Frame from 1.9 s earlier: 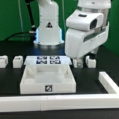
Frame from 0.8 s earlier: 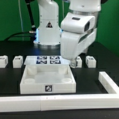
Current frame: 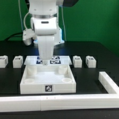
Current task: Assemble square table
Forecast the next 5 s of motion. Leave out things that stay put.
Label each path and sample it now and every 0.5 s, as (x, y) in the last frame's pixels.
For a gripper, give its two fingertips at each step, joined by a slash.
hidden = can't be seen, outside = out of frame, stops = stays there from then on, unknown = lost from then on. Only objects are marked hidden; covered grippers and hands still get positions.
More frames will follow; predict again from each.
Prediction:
white square tabletop: (48, 80) (49, 80) (50, 80) (50, 80) (67, 82) (81, 84) stops
gripper: (44, 65)/(43, 57) (43, 71)/(42, 65) (43, 68)/(43, 67) (43, 68)/(42, 67) (59, 71)/(59, 71) (71, 74)/(71, 74) (71, 75)/(70, 73) (71, 79)/(69, 70) (71, 79)/(69, 70) (73, 69)/(73, 62) (83, 59)/(91, 54)

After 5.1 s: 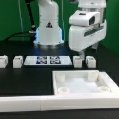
white table leg with tags: (91, 62) (91, 62) (91, 62) (91, 62) (91, 62) (91, 62) (91, 62) (91, 62) (92, 61) (94, 54) (98, 46)
gripper: (85, 59)/(94, 54) (86, 60)/(100, 57) (90, 59)/(106, 57) (89, 58)/(104, 56) (86, 57)/(102, 57) (86, 60)/(101, 59) (87, 61)/(101, 61) (86, 61)/(101, 61) (90, 61)/(97, 61) (92, 57)/(99, 57) (95, 42)/(103, 42)

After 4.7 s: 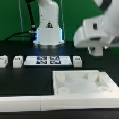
white table leg with tags: (96, 50) (99, 44) (103, 42) (108, 45) (112, 48) (114, 52) (111, 60) (108, 67) (106, 73) (106, 76) (106, 78)
gripper: (93, 48)/(101, 48) (96, 43)/(104, 42) (95, 26)/(105, 25) (97, 25)/(108, 24) (110, 40)/outside (104, 49)/(114, 48) (101, 54)/(111, 53) (102, 61)/(112, 59) (100, 65)/(109, 64) (100, 69)/(110, 67) (99, 72)/(109, 70)

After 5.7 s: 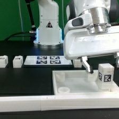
gripper: (93, 73)/(115, 70) (93, 73)/(115, 70) (96, 72)/outside (95, 73)/(117, 69) (93, 73)/(116, 70) (96, 74)/(115, 71) (99, 73)/(110, 72) (101, 72)/(110, 74) (104, 72)/(110, 75) (95, 72)/(118, 74) (95, 74)/outside

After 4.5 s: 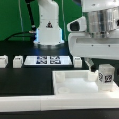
gripper: (95, 72)/(118, 74) (95, 74)/outside (100, 74)/(117, 73) (102, 72)/(113, 74) (106, 73)/(113, 76) (101, 72)/(116, 77) (97, 73)/outside (96, 76)/(118, 73) (102, 75)/(113, 74) (100, 73)/(110, 75) (102, 73)/(107, 76)

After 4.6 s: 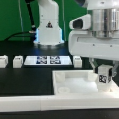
white square tabletop: (82, 84) (82, 84) (82, 84) (82, 84) (82, 84) (82, 84) (82, 84) (82, 84) (81, 82) (79, 84) (79, 84)
white table leg with tags: (105, 79) (105, 79) (106, 79) (106, 79) (106, 79) (105, 79) (104, 79) (105, 79) (104, 79) (102, 80) (102, 79)
gripper: (100, 73)/(110, 75) (102, 73)/(107, 76) (95, 74)/(116, 77) (92, 76)/(117, 76) (94, 77)/(117, 74) (100, 76)/(111, 75) (100, 74)/(109, 77) (102, 74)/(107, 77) (104, 73)/(104, 78) (104, 72)/(102, 80) (108, 63)/(107, 72)

